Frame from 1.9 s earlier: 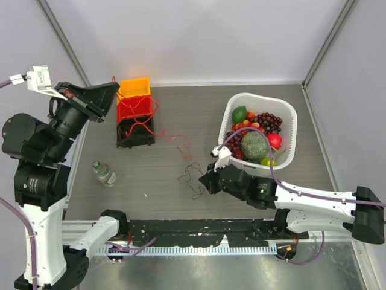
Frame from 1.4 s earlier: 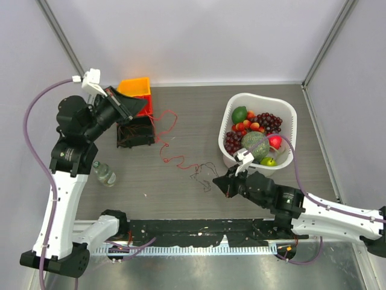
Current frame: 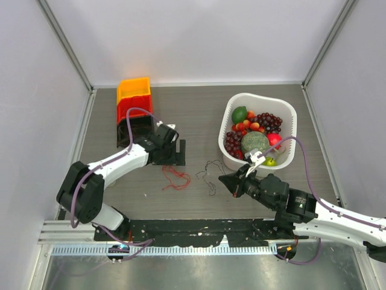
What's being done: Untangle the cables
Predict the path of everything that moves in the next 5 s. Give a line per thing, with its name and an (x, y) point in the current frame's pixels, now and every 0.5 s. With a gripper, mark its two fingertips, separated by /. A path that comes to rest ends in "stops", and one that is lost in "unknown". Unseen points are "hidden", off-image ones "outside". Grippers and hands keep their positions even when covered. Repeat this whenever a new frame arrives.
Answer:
red cable: (176, 178) (179, 181) (180, 168) (167, 133) (146, 92) (118, 54) (107, 64) (114, 70) (120, 81) (123, 98) (127, 115)
robot's left gripper: (165, 164)/(185, 164) (171, 171)/(184, 172) (178, 161)/(178, 161) (153, 98)/(154, 97) (128, 43)/(129, 43) (97, 3)/(98, 2) (97, 26)/(97, 25) (102, 24)/(102, 23) (109, 20)/(109, 19) (126, 72)/(126, 71) (121, 93)/(121, 93)
robot's right gripper: (220, 177)/(220, 177) (220, 178)/(220, 178) (223, 178)/(223, 178) (222, 179)/(222, 179) (220, 180)/(220, 180) (218, 179)/(218, 179) (216, 179)/(216, 179) (214, 179)/(214, 179) stops

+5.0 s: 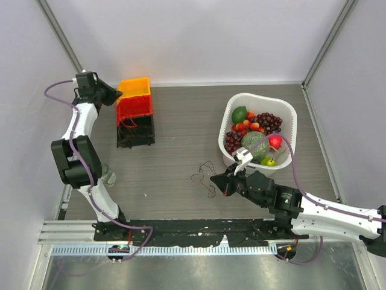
red cable: (127, 115) (130, 107) (132, 106) (136, 108) stops
thin dark cable: (204, 177) (204, 177) (204, 177) (204, 177) (205, 177) (204, 180) (201, 181) (195, 173) (189, 162) (162, 109) (135, 79)
robot's left gripper: (121, 94)/(121, 93) (117, 64)/(117, 64) (126, 92)/(127, 92) (130, 106)/(131, 106) (115, 108)/(125, 100) (169, 126)/(179, 122) (190, 163)/(198, 169) (195, 169)/(201, 175) (189, 159)/(190, 160) (153, 107)/(154, 107) (124, 70)/(125, 70)
robot's right gripper: (212, 177)/(212, 177) (212, 178)/(212, 178) (212, 177)/(212, 177) (213, 177)/(213, 177) (214, 178)/(214, 178) (211, 180)/(211, 180) (208, 181)/(208, 181) (208, 181)/(208, 181) (207, 182)/(215, 177) (213, 179)/(223, 175) (216, 179)/(227, 175)

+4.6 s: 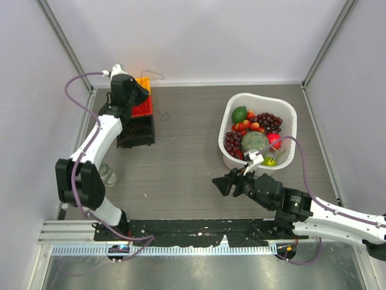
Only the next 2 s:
thin dark cable: (154, 94) (129, 74) (130, 80) (134, 86) (136, 88)
robot's left gripper: (147, 92)/(147, 91) (120, 73)/(121, 72) (125, 86)/(125, 85) (124, 92)/(132, 83) (127, 89)/(134, 77)
robot's right gripper: (213, 180)/(224, 175) (216, 179)/(227, 175) (222, 177)/(232, 174) (217, 180)/(227, 177) (218, 179)/(229, 176)

